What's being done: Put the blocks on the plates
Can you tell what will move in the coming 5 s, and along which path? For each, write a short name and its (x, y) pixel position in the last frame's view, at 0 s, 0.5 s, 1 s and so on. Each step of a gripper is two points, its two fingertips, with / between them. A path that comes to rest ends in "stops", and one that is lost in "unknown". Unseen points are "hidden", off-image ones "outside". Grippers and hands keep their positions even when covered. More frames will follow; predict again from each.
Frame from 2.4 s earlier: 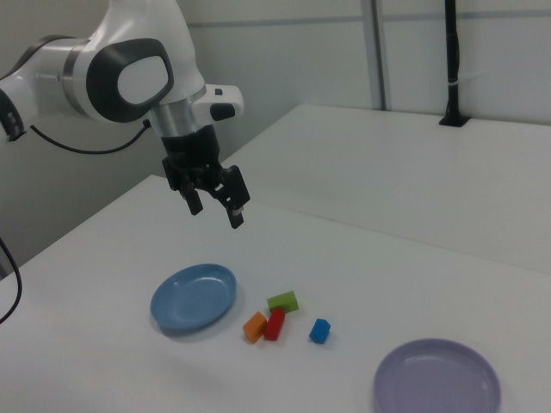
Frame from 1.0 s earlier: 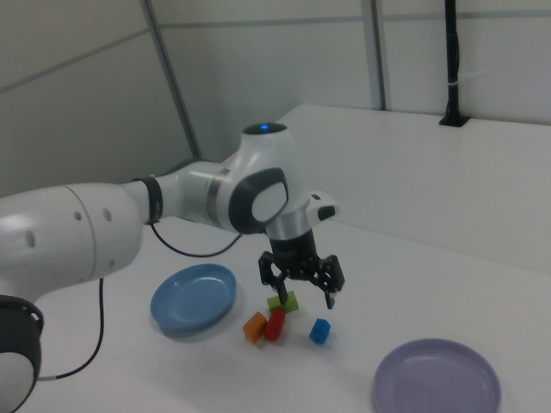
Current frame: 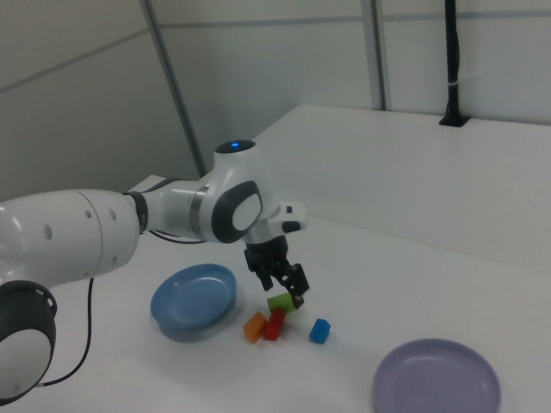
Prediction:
green block: (282, 303) (282, 303) (282, 303) (274, 298) (254, 286) (205, 285) (204, 288) (210, 291) stops
red cylinder: (275, 324) (275, 324) (275, 324) (280, 327) (293, 335) (298, 337) stops
gripper: (299, 305)/(271, 290) (284, 298)/(268, 277) (298, 306)/(286, 288) (293, 307)/(287, 299) (275, 283)/(267, 277) (212, 283)/(202, 280) (212, 284)/(202, 281) (220, 285)/(199, 278) (260, 291)/(232, 282) (266, 320)/(239, 311) (266, 337)/(247, 330)

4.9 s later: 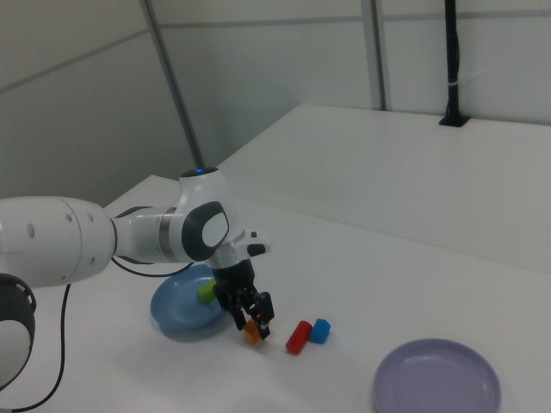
orange block: (255, 327) (258, 329) (216, 307) (198, 300) (190, 300) (189, 299) (189, 299) (189, 299) (189, 299) (189, 299) hidden
red cylinder: (299, 337) (299, 337) (299, 337) (299, 337) (299, 337) (299, 337) (299, 337) (299, 337) (300, 340) (342, 341) (392, 361)
blue block: (319, 331) (319, 331) (319, 331) (319, 331) (319, 331) (319, 331) (319, 331) (319, 331) (335, 333) (340, 335) (342, 336)
gripper: (265, 335)/(242, 327) (261, 338)/(250, 334) (228, 314)/(216, 312) (171, 304)/(160, 304) (192, 306)/(178, 304) (206, 289)/(175, 285) (274, 303)/(241, 296) (304, 349)/(279, 341) (304, 358)/(291, 353) (330, 346)/(316, 342) (416, 394)/(398, 387)

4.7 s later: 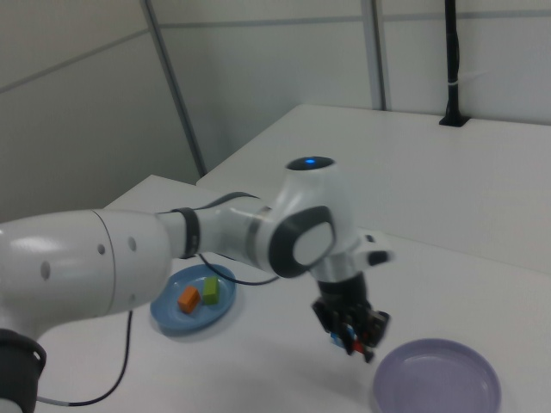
red cylinder: (361, 342) (416, 375) (441, 389) stops
blue block: (342, 336) (342, 336) (342, 336) (342, 336) (342, 336) (352, 335) (369, 334) (386, 337) (398, 357) (410, 378) (414, 386)
gripper: (365, 357)/(349, 351) (443, 411)/(424, 403) (446, 411)/(418, 399) (425, 365)/(378, 348) (372, 342)/(334, 322) (358, 343)/(331, 325) (356, 341)/(343, 332) (405, 347)/(389, 335) (431, 377)/(414, 365) (424, 388)/(407, 375) (429, 386)/(396, 362)

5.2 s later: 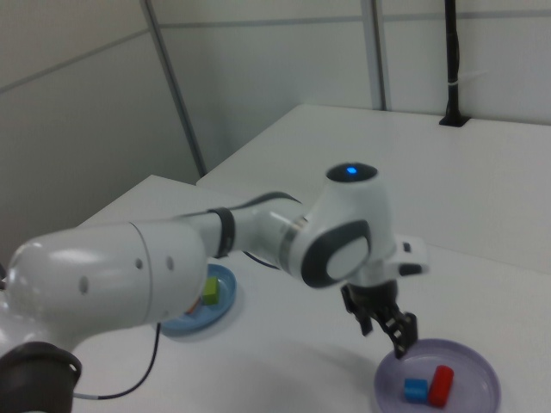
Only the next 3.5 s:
gripper: (405, 359)/(373, 338) (329, 302)/(297, 286) (310, 272)/(275, 257) (281, 256)/(246, 240) (272, 253)/(234, 238) (254, 239)/(216, 222) (271, 236)/(231, 223) (266, 235)/(226, 223)

